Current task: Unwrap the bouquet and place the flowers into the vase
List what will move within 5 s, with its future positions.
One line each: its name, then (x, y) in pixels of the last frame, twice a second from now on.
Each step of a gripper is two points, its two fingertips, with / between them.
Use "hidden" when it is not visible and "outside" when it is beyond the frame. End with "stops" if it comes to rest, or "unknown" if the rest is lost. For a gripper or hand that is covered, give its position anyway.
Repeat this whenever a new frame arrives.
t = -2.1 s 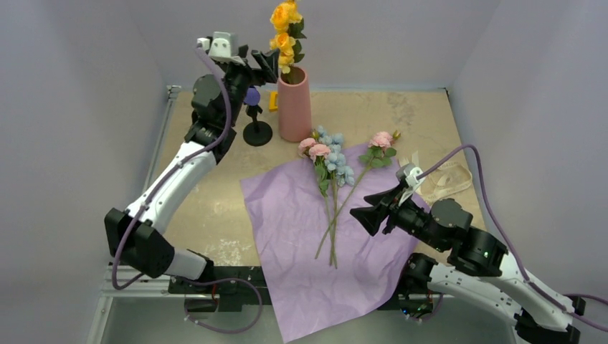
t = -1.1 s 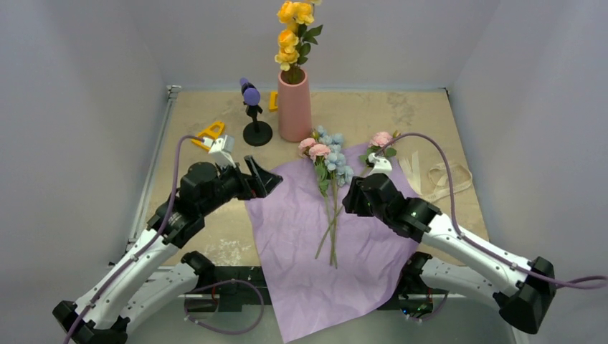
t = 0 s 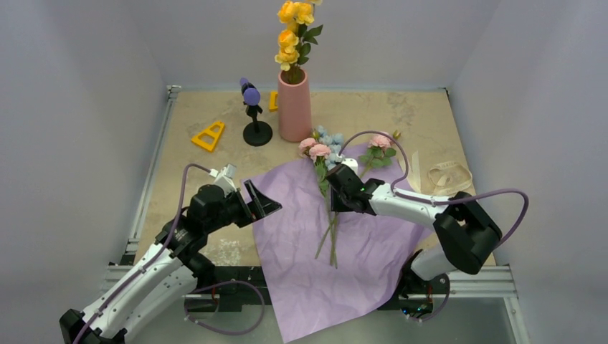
blue flower stem: (334, 181) (340, 168) (348, 149) (347, 137) (331, 131) (317, 126) (312, 124) (309, 121) (291, 92) (258, 30) (258, 4)
robot's left gripper: (264, 213)/(280, 205) (266, 212)/(282, 204) (265, 204)/(282, 196) (289, 172)/(301, 173) (310, 142)/(319, 159) (316, 142)/(326, 155) (321, 127)/(328, 138) (328, 132)/(328, 133) (323, 110)/(323, 110) (278, 17)/(278, 17) outside
robot's right gripper: (334, 205)/(340, 205) (340, 199)/(340, 199) (357, 187)/(357, 187) (364, 186)/(364, 186) (352, 185)/(352, 185) (341, 180)/(341, 180) (336, 183)/(336, 183) (333, 185)/(333, 185) (347, 186)/(362, 172) (363, 188)/(377, 177) (351, 195)/(365, 185)

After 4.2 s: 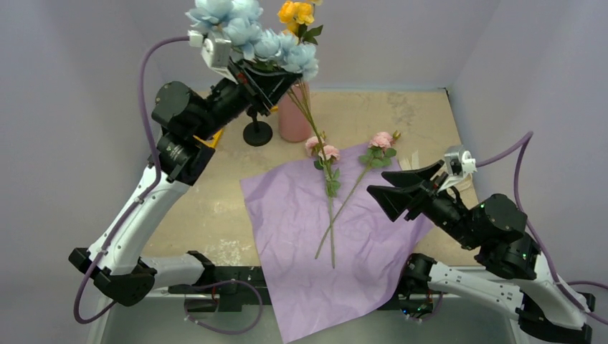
blue flower stem: (268, 59) (250, 5) (266, 3) (275, 11) (279, 36) (286, 48) (285, 57) (288, 60) stops
robot's left gripper: (300, 71)/(300, 71) outside outside (279, 2)/(279, 2) (289, 35)/(290, 35) (295, 52)/(295, 52) (285, 62)/(302, 69) (262, 45)/(290, 55) (201, 56)/(241, 63) (228, 140)/(252, 147) (240, 191)/(260, 189)
robot's right gripper: (368, 185)/(381, 172) (359, 190)/(373, 179) (350, 196)/(363, 186) (350, 196)/(364, 186) (348, 197)/(362, 186) (346, 196)/(360, 186) (345, 196)/(360, 186) (348, 196)/(362, 186) (344, 195)/(358, 186) (328, 203)/(345, 199) (326, 200)/(344, 198)

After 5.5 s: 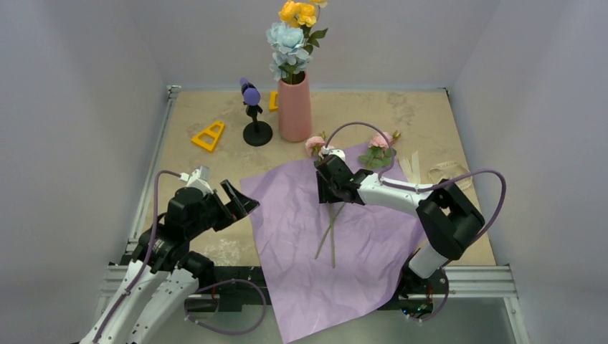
pink rose stem: (327, 184) (326, 184) (324, 184) (338, 162) (357, 146) (332, 144) (306, 145) (291, 146) (284, 145) (283, 125) (281, 106)
robot's left gripper: (238, 213)/(258, 202) (242, 213)/(262, 206) (247, 213)/(265, 206) (251, 201)/(266, 197) (271, 187)/(283, 187) (286, 160)/(297, 179) (292, 159)/(301, 180) (294, 153)/(303, 173) (296, 149)/(303, 163) (303, 155)/(303, 155) (299, 120)/(299, 120)
robot's right gripper: (322, 197)/(334, 195) (325, 198)/(331, 197) (328, 198)/(328, 198) (338, 180)/(338, 180) (364, 178)/(364, 177) (337, 184)/(337, 184) (314, 186)/(314, 185) (305, 191)/(305, 190) (301, 192)/(302, 192) (301, 193)/(303, 190) (330, 188)/(346, 174)

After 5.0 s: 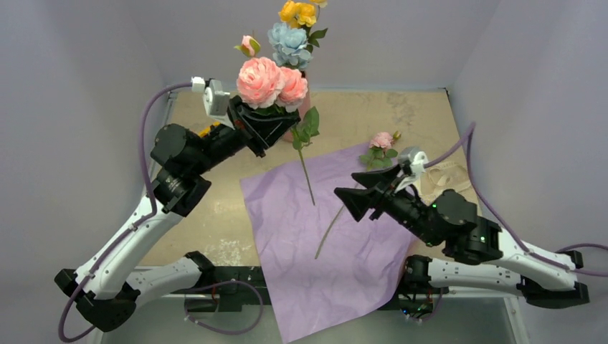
blue flower stem: (291, 60) (291, 60) (291, 60) (291, 60) (289, 60) (289, 60) (290, 60) (288, 59) (282, 58) (282, 59) (276, 55)
pink rose stem: (281, 105) (283, 57) (298, 45) (310, 39) (314, 48) (312, 47) (308, 43) (306, 43) (306, 53) (306, 72) (305, 71)
robot's left gripper: (298, 114)/(298, 114) (304, 42)/(305, 42) (315, 22)/(315, 22) (315, 17)/(316, 17) (319, 35)/(320, 36) (317, 34)/(318, 34) (308, 27)/(308, 27) (309, 36)/(309, 36) (305, 54)/(305, 54) (296, 68)/(302, 71) (282, 63)/(304, 72)
robot's right gripper: (336, 188)/(351, 173) (351, 197)/(366, 186) (346, 206)/(361, 196) stops

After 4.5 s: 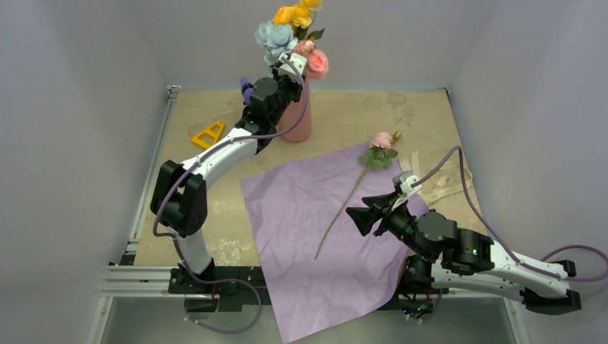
pink rose stem: (365, 178) (365, 178) (365, 178) (365, 178) (365, 178) (365, 178) (365, 178) (362, 175) (349, 164) (324, 155) (297, 161)
robot's left gripper: (294, 70)/(303, 74) (281, 61)/(303, 71) (272, 52)/(299, 66) (266, 73)/(291, 84) (231, 77)/(259, 89) (251, 163)/(273, 167) (236, 200)/(257, 193) (239, 204)/(259, 197) (251, 196)/(268, 193) (279, 176)/(289, 183) (289, 177)/(294, 193)
robot's right gripper: (346, 208)/(361, 198) (348, 209)/(362, 200) (348, 207)/(363, 198) (348, 207)/(363, 198) (346, 189)/(365, 186) (345, 190)/(360, 194) (348, 193)/(361, 198) (352, 191)/(353, 191) (353, 173)/(353, 173) (340, 191)/(340, 191) (321, 208)/(321, 208)

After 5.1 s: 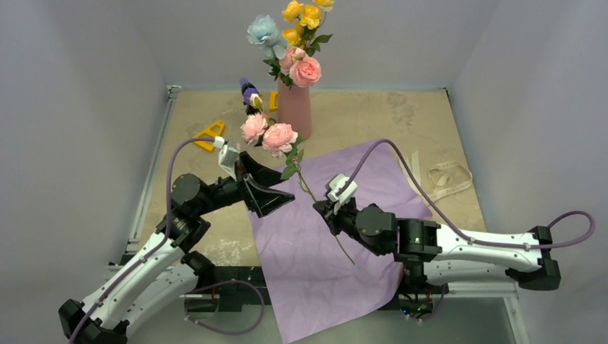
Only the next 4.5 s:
pink rose stem: (289, 163) (275, 147) (266, 147) (260, 138) (248, 108) (240, 54) (232, 26) (226, 18) (241, 25) (258, 35)
robot's left gripper: (288, 177)/(294, 195) (282, 165)/(289, 182) (286, 165)/(290, 174) (290, 169)/(290, 169) (270, 130)/(270, 130) (256, 47)/(257, 48) (250, 24)/(251, 24) (252, 20)/(253, 20) (260, 26)/(261, 26) (270, 42)/(271, 42)
robot's right gripper: (315, 203)/(315, 203) (299, 194)/(299, 194) (293, 196)/(293, 196) (290, 198)/(296, 192) (320, 190)/(337, 175) (338, 194)/(355, 184) (344, 195)/(360, 185) (349, 192)/(366, 182) stops

